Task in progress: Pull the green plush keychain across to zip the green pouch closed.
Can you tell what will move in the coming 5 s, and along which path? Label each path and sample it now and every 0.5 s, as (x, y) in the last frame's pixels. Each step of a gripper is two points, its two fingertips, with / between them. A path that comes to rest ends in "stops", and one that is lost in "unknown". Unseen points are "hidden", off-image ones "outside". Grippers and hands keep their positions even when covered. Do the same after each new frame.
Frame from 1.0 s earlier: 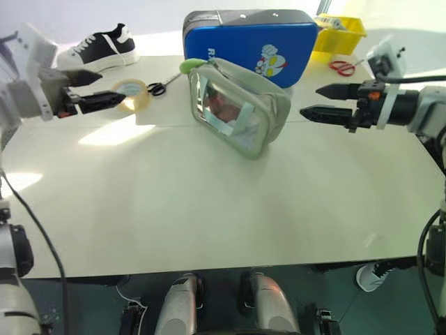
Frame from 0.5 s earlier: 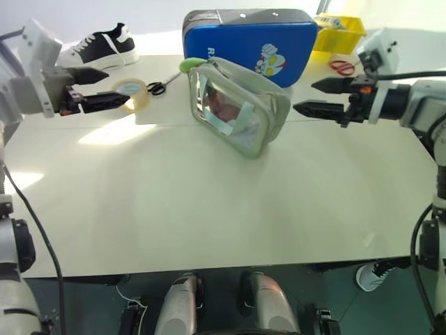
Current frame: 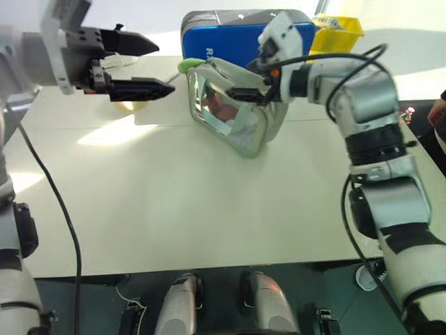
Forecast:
green pouch with clear window: (238, 106) (233, 109) (225, 124) (218, 139) (213, 148) (214, 149) (214, 149) (213, 149) (214, 148) (212, 148) (210, 147)
green plush keychain: (191, 65) (184, 70) (170, 96) (156, 121) (147, 134) (147, 132) (148, 129) (181, 124) (185, 121) (183, 121) (180, 121)
left gripper: (160, 49)/(176, 89) (132, 64)/(153, 99) (126, 77)/(147, 108) (120, 89)/(142, 117) (122, 103)/(142, 127) (134, 115)/(146, 131) (146, 126)/(151, 136) (177, 125)/(182, 134) (156, 124)/(165, 147) (153, 137)/(160, 154) (155, 142)/(159, 147)
right gripper: (244, 68)/(225, 92) (226, 84)/(220, 95) (223, 92)/(218, 109) (220, 99)/(217, 123) (237, 95)/(235, 122) (250, 116)/(247, 132) (264, 136)/(259, 143) (262, 136)/(258, 142) (261, 135)/(257, 142) (259, 130)/(255, 144) (256, 122)/(252, 149)

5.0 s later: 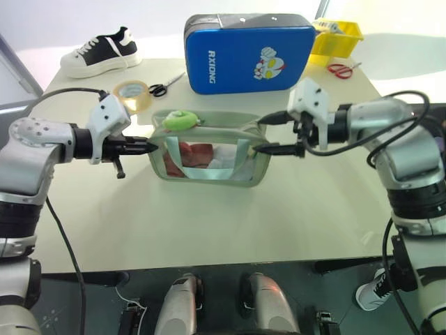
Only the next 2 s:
green plush keychain: (180, 121) (185, 120) (188, 115) (299, 111) hidden
right gripper: (256, 122)/(252, 149) (180, 108)/(178, 137) (185, 112)/(181, 123) (296, 108)/(294, 114) (270, 165)/(266, 172)

